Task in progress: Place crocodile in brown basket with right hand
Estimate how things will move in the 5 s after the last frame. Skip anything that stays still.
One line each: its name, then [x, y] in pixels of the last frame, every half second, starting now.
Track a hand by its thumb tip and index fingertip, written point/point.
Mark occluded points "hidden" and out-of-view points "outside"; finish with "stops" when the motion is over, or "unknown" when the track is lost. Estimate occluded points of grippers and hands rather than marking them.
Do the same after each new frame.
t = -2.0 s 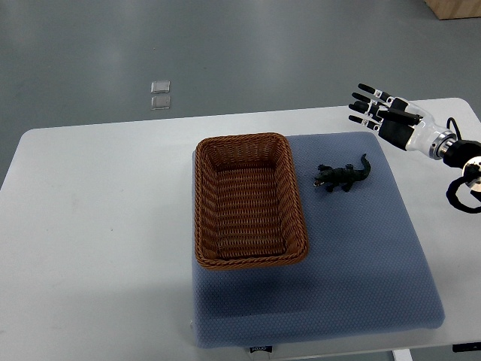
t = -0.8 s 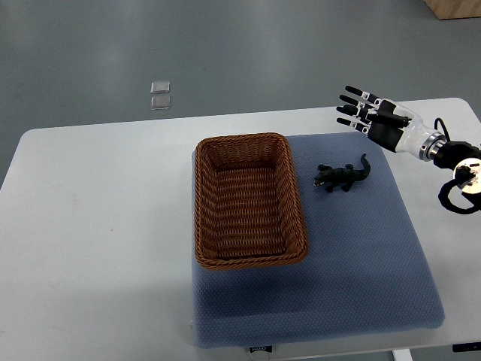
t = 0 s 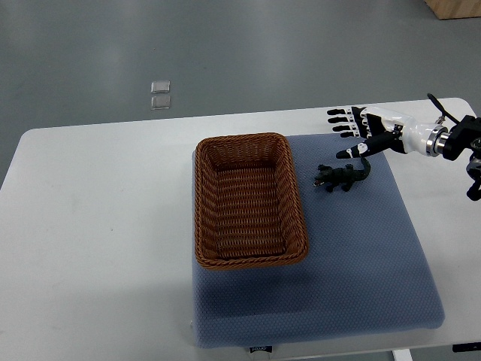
right robot hand: [337, 156]/[328, 112] [364, 164]/[328, 120] [367, 171]/[325, 132] [362, 178]/[320, 142] [358, 185]/[314, 153] [358, 187]/[313, 156] [356, 187]/[309, 159] [355, 187]/[320, 171] [354, 185]/[322, 171] stops

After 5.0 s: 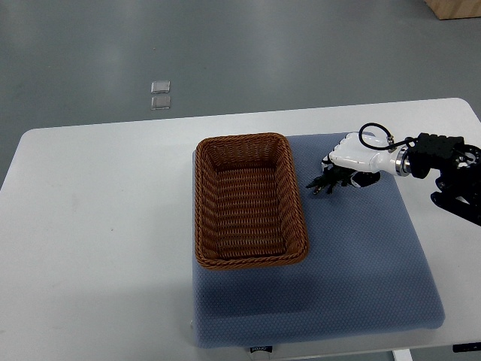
toy crocodile: [337, 175] [339, 168] [334, 158] [296, 152] [262, 151] [250, 172] [248, 172] [246, 172] [241, 169] [239, 167] [238, 163]
right robot hand: [351, 183]/[323, 169] [354, 175]/[327, 162] [350, 165]/[322, 151] [313, 158]/[284, 145] [281, 157]/[249, 144] [268, 178]/[234, 163] [265, 180]/[232, 162] [262, 182]/[229, 161] [258, 181]/[225, 157] [256, 178]/[223, 159] [253, 174]/[222, 159]

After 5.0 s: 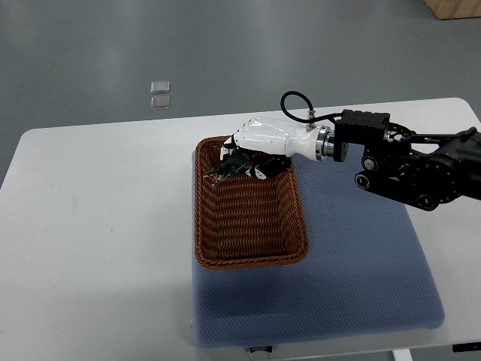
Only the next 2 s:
toy crocodile: [238, 163] [238, 174] [225, 211] stops
right robot hand: [253, 174]/[222, 159] [251, 179]/[222, 162] [269, 175]/[240, 156] [318, 149]/[290, 128] [368, 123]/[340, 100]

